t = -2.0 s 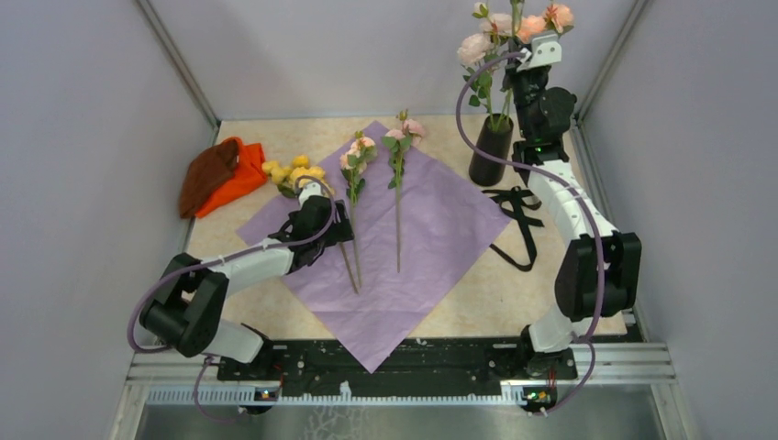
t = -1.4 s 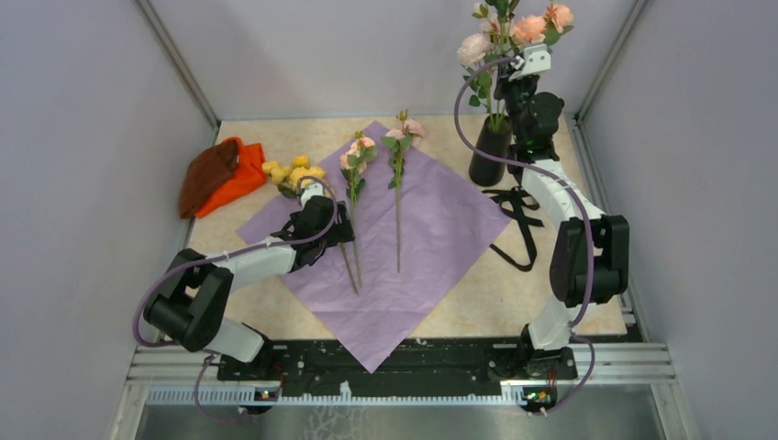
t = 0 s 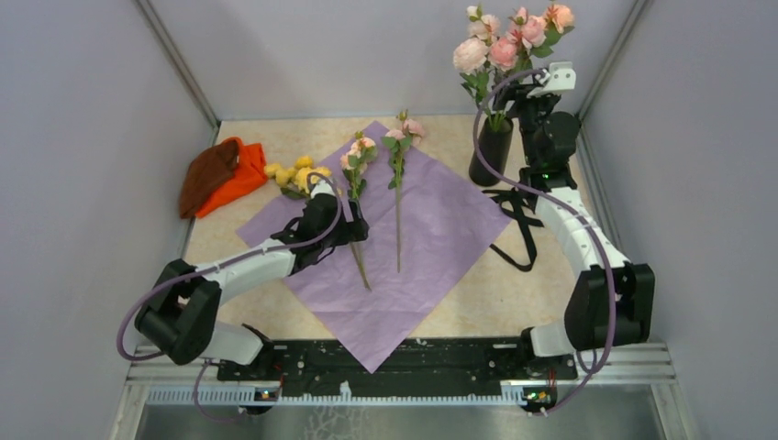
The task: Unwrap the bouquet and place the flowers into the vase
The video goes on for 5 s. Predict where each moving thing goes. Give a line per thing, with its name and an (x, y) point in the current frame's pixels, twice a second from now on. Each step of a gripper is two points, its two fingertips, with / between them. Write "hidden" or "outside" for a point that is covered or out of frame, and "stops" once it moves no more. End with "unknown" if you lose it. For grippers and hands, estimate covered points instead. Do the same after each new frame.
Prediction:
peach rose stem: (357, 197) (357, 197) (358, 197) (359, 196) (365, 188) (370, 176) (369, 172) (359, 165) (354, 160) (362, 152) (389, 117)
robot's left gripper: (338, 231)/(367, 226) (344, 210)/(374, 205) (344, 203)/(366, 199) (355, 214)/(359, 213) (360, 210)/(360, 210) (363, 202)/(363, 202) (367, 199)/(367, 199) (363, 196)/(363, 196) (353, 196)/(362, 197) (340, 198)/(361, 201) (329, 203)/(359, 206)
robot's right gripper: (501, 72)/(532, 70) (489, 81)/(520, 76) (467, 118)/(481, 115) (465, 127)/(477, 124) (428, 145)/(437, 141) (376, 176)/(387, 170) (351, 185)/(360, 179) (351, 182)/(352, 181) (351, 180)/(352, 180) (357, 173)/(358, 172) (383, 145)/(383, 144)

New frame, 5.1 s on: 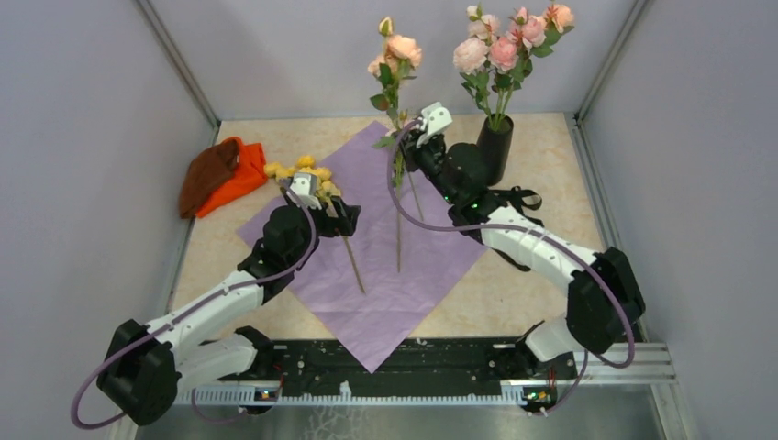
peach rose stem: (399, 105) (463, 68) (498, 37) (508, 40) (521, 52) (528, 65) (531, 77) (534, 89) stops
robot's left gripper: (329, 204)/(359, 207) (331, 208)/(361, 210) (330, 211)/(361, 212) (329, 213)/(360, 214) (330, 213)/(360, 215) (333, 215)/(363, 217) (334, 216)/(364, 218) (337, 218)/(366, 221) (336, 205)/(367, 205) (334, 210)/(363, 204) (377, 183)/(401, 181)
robot's right gripper: (396, 131)/(397, 130) (464, 80)/(465, 80) (506, 31)/(507, 31) (512, 39)/(513, 39) (494, 49)/(520, 45) (505, 53)/(534, 49) (497, 71)/(533, 67) (493, 95)/(528, 94) (504, 105)/(541, 106) (509, 138)/(544, 141) (521, 146)/(535, 147)

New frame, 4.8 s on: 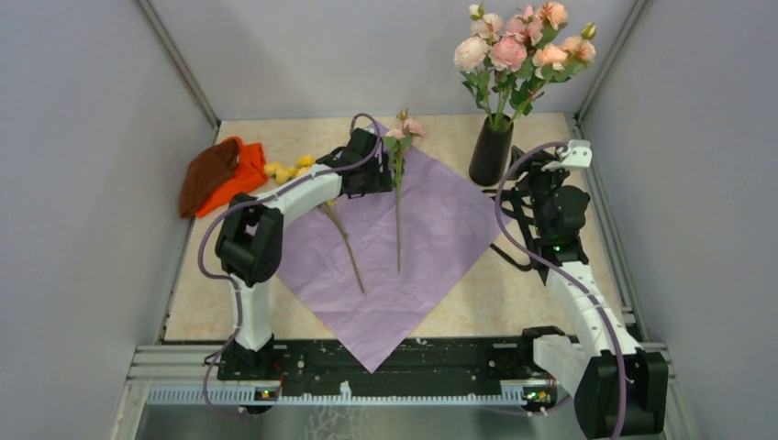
pink rose stem: (400, 180) (401, 180) (403, 181) (404, 180) (404, 174) (416, 162) (426, 163) (429, 160) (436, 119) (443, 73) (468, 39)
robot's left gripper: (364, 190)/(389, 188) (386, 192)/(407, 191) (395, 203)/(410, 201) (405, 205)/(407, 204) (400, 201)/(400, 201) (408, 199)/(408, 199) (414, 200)/(414, 200) (415, 199)/(415, 199) (412, 199)/(415, 201) (390, 202)/(420, 215) (389, 205)/(419, 218)
robot's right gripper: (517, 146)/(537, 148) (518, 149)/(531, 150) (515, 151)/(528, 152) (516, 152)/(529, 153) (518, 151)/(531, 152) (455, 162)/(472, 161) (424, 178)/(444, 175) (411, 184)/(425, 182) (410, 182)/(411, 182) (417, 112)/(418, 111) (480, 57)/(481, 56)

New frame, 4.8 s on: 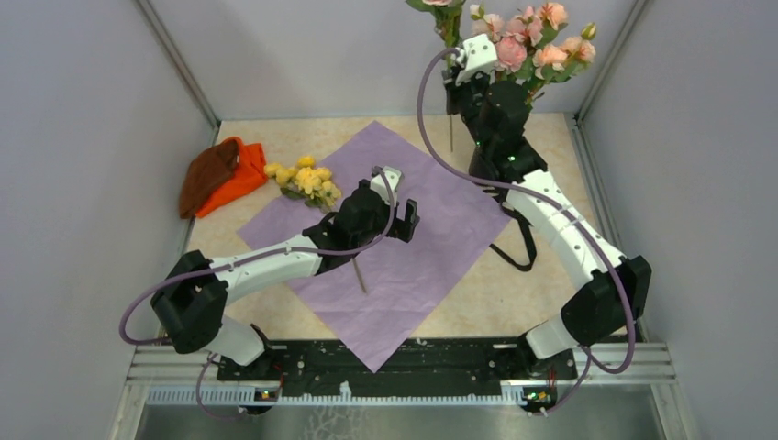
pink rose stem: (449, 43) (509, 30) (494, 63) (494, 84) stops
yellow rose stem: (320, 212) (320, 212) (320, 212) (320, 212) (320, 212) (320, 212) (328, 210) (342, 177) (354, 156) (359, 149) (361, 145)
robot's left gripper: (388, 204)/(418, 218) (390, 208)/(420, 221) (391, 209)/(420, 222) (387, 213)/(417, 224) (338, 207)/(364, 200) (335, 225)/(355, 217) (343, 223)/(343, 223) (353, 196)/(353, 196) (364, 187)/(364, 187) (374, 177)/(374, 177) (375, 178)/(375, 178)
robot's right gripper: (446, 70)/(447, 70) (508, 43)/(509, 43) (493, 79)/(494, 78) (475, 92)/(507, 84) (482, 99)/(516, 90) (451, 120)/(480, 108) (445, 123)/(473, 110) (423, 136)/(448, 124) (373, 164)/(395, 150) (363, 169)/(379, 158) (367, 162)/(368, 161)

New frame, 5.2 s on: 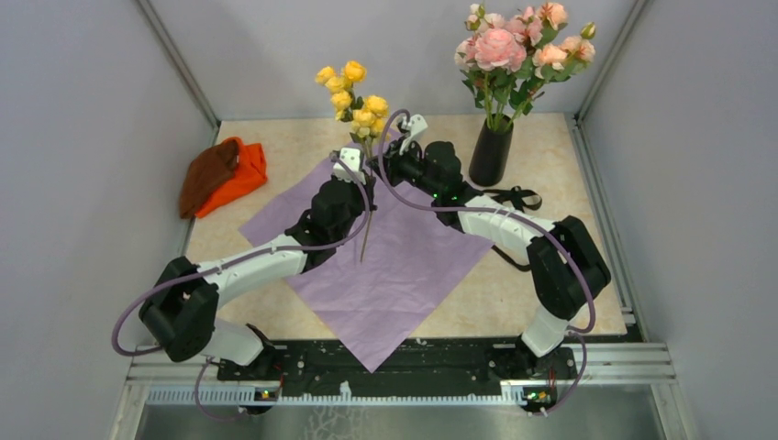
yellow rose stem: (360, 143) (361, 136) (382, 87) (475, 75) (532, 70) (522, 71) (522, 63) (534, 49) (528, 61) (521, 72) (518, 81)
robot's left gripper: (375, 177)/(375, 177) (352, 174)/(383, 176) (351, 188)/(381, 189) (357, 198)/(386, 200) (358, 199)/(387, 201) (358, 201)/(387, 203) stops
robot's right gripper: (367, 161)/(367, 161) (369, 154)/(370, 154) (390, 112)/(391, 111) (489, 80)/(490, 80) (527, 63)/(528, 63) (507, 78)/(508, 78) (509, 77)/(510, 77) (529, 50)/(530, 49) (520, 72)/(521, 71) (512, 93)/(513, 93) (501, 103)/(519, 102)

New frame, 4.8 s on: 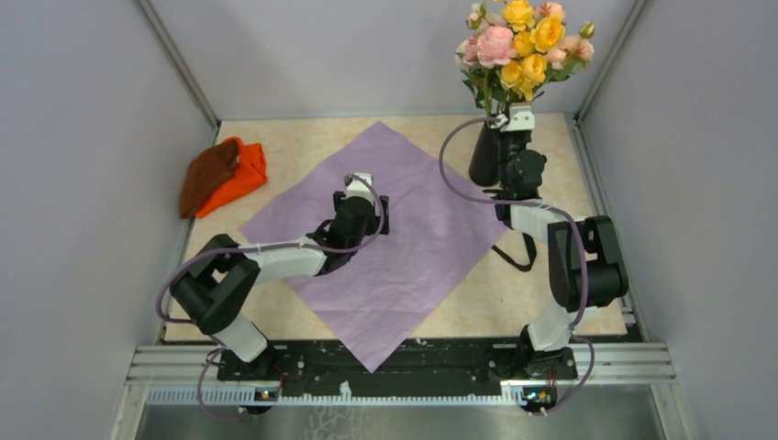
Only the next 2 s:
robot's right gripper: (510, 101)/(511, 101) (497, 108)/(524, 106) (498, 124)/(525, 123) (506, 148)/(535, 148) (498, 158)/(527, 158)

